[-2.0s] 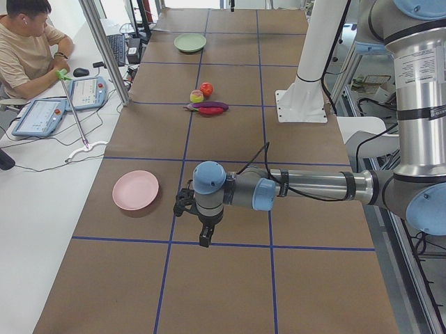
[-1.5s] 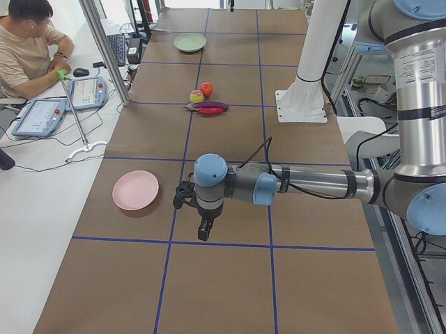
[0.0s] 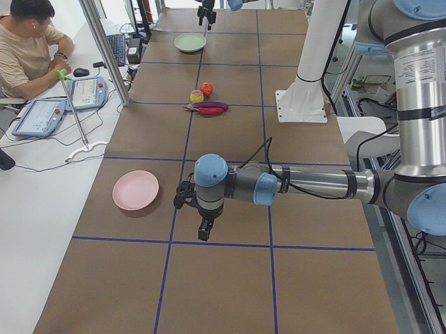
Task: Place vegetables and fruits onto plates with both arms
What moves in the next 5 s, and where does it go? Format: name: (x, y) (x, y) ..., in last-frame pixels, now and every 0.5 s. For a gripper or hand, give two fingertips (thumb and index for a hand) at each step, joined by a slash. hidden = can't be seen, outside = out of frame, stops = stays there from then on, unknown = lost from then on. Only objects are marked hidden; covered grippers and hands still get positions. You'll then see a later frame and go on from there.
red round fruit: (206, 89) (206, 89) (206, 89) (206, 89) (206, 89) (206, 89) (199, 76) (194, 62) (192, 48) (189, 39) (183, 41)
hand on the left: (66, 63)/(70, 71) (66, 63)/(70, 71) (59, 48)/(62, 54) (57, 43)/(61, 49) (59, 44)/(63, 49) (59, 44)/(62, 49) (65, 55)/(69, 61) (69, 62)/(73, 69) stops
robot's right gripper: (208, 40)/(200, 36) (210, 68)/(203, 62) (209, 85)/(203, 77) (208, 93)/(202, 84) (210, 95)/(204, 86) (211, 96)/(205, 87) (206, 88)/(200, 81) (196, 64)/(191, 58) (194, 44)/(189, 39) (194, 45)/(189, 39) (189, 46)/(186, 40)

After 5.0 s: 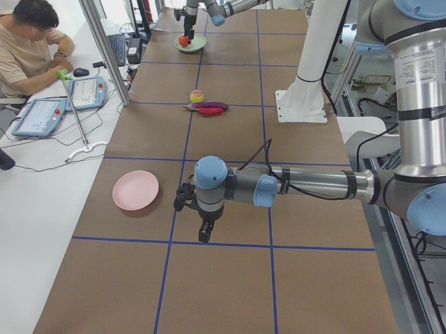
yellow-pink peach: (197, 97) (197, 97) (197, 97) (197, 97) (197, 97) (197, 97) (197, 97) (196, 96) (195, 94) (189, 82) (192, 55)
robot's right gripper: (189, 46)/(186, 40) (187, 70)/(188, 63) (194, 88)/(198, 79) (196, 93)/(200, 85) (197, 96)/(200, 88) (196, 99)/(199, 90) (196, 101)/(199, 93) (195, 101)/(198, 93) (193, 99)/(195, 91) (187, 82)/(188, 75) (186, 54)/(185, 48)

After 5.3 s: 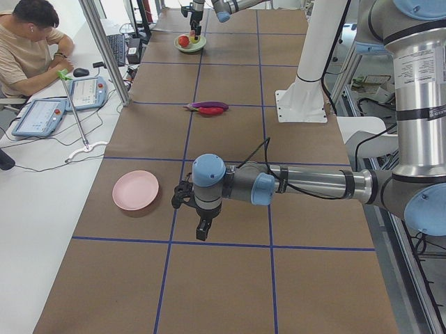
yellow-pink peach: (194, 38) (189, 36) (186, 35) stops
robot's left gripper: (204, 236)/(213, 213) (203, 236)/(212, 213) (191, 225)/(202, 204) (165, 199)/(181, 181) (163, 175)/(178, 157) (179, 142)/(191, 126) (196, 116)/(203, 102) (201, 115)/(205, 103) (202, 118)/(205, 108) (206, 116)/(209, 106) (207, 115)/(208, 111)
robot's right gripper: (196, 43)/(192, 37) (202, 38)/(198, 32) (196, 26)/(195, 21) (204, 9)/(204, 5) (224, 6)/outside (231, 7)/(230, 0) stops

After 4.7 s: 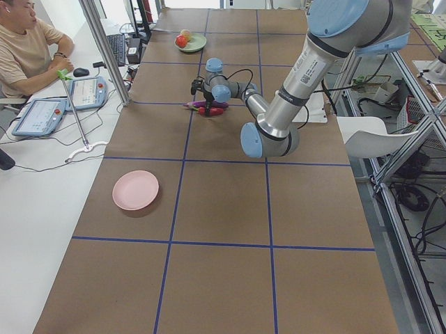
red chili pepper: (210, 111) (198, 114) (187, 118) (172, 136) (154, 160) (137, 184) stops
purple eggplant: (208, 105) (208, 105) (208, 106) (208, 106) (208, 106) (208, 106) (208, 106) (208, 106) (208, 106) (206, 106) (188, 116)
robot's left gripper: (207, 116)/(209, 107) (205, 115)/(206, 111) (185, 120)/(187, 116) (150, 148)/(154, 145) (128, 175)/(135, 172) (124, 176)/(140, 169) (148, 144)/(158, 133) (182, 115)/(185, 103) (200, 107)/(202, 97) (202, 109)/(204, 103) (188, 109)/(190, 106)

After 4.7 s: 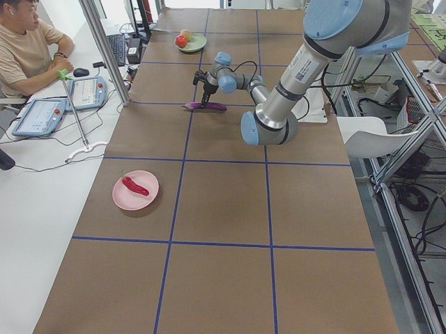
purple eggplant: (206, 106) (179, 121) (152, 142) (125, 174) (129, 180) (133, 186) stops
robot's left gripper: (201, 109)/(202, 105) (178, 114)/(181, 111) (141, 145)/(147, 142) (115, 177)/(122, 175) (118, 188)/(125, 185) (116, 184)/(133, 177) (118, 171)/(135, 160) (158, 186)/(171, 169) (193, 225)/(206, 204) (217, 247)/(229, 224) (220, 253)/(230, 229)

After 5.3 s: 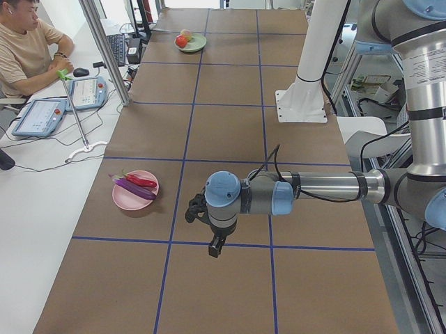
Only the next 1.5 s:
robot's left gripper: (218, 252)/(229, 228) (219, 253)/(230, 230) (222, 258)/(232, 233) (224, 259)/(234, 235)

